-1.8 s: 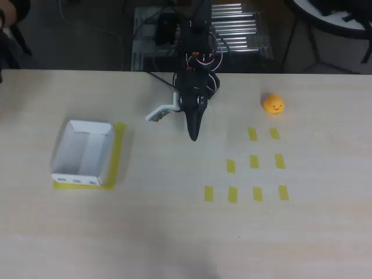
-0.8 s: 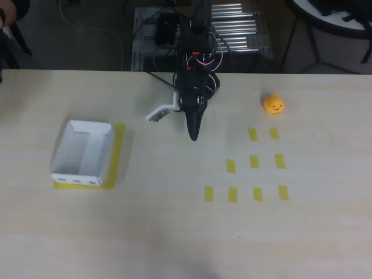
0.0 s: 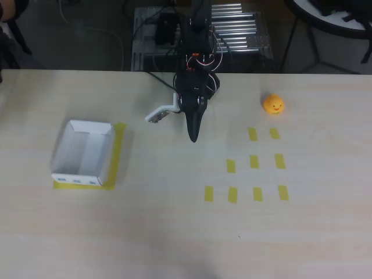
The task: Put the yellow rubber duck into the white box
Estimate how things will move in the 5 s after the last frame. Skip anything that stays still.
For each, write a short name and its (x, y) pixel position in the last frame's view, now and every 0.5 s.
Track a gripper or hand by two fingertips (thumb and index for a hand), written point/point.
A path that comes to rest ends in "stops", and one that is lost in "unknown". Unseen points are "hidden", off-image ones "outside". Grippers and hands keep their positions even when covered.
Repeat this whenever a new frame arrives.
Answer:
human hand: outside outside outside outside outside outside (17, 88)/(32, 73) (27, 94)/(44, 81) (33, 98)/(50, 87) (39, 100)/(47, 90) (33, 98)/(38, 87)
gripper: (194, 143)/(194, 143) (191, 137)/(191, 137) (193, 122)/(193, 122) (222, 112)/(222, 112) (239, 100)/(270, 109) (254, 89)/(304, 95) (255, 92)/(301, 96) (256, 97)/(299, 102) (256, 101)/(295, 106) (259, 104)/(292, 109) (266, 109)/(279, 111)

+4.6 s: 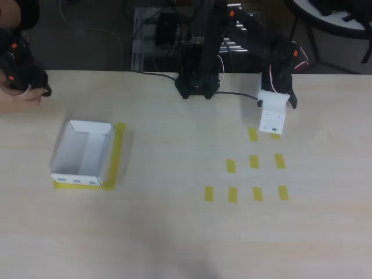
yellow rubber duck: (274, 104) (276, 105) (277, 105) (254, 107) (192, 109) (130, 112) (95, 127) (81, 135) (76, 138) (76, 142) (76, 146)
human hand: (40, 101)/(46, 90) (32, 97)/(36, 86) (23, 93)/(26, 82) (18, 91)/(20, 80) outside outside outside outside outside outside outside
gripper: (261, 105)/(290, 111) (268, 109)/(279, 111) (270, 108)/(277, 109) (284, 107)/(291, 109) (230, 100)/(233, 100) (117, 101)/(114, 98) (90, 132)/(85, 133) (78, 131)/(73, 133) (77, 137)/(72, 139) (73, 138)/(53, 142) (79, 142)/(78, 142)

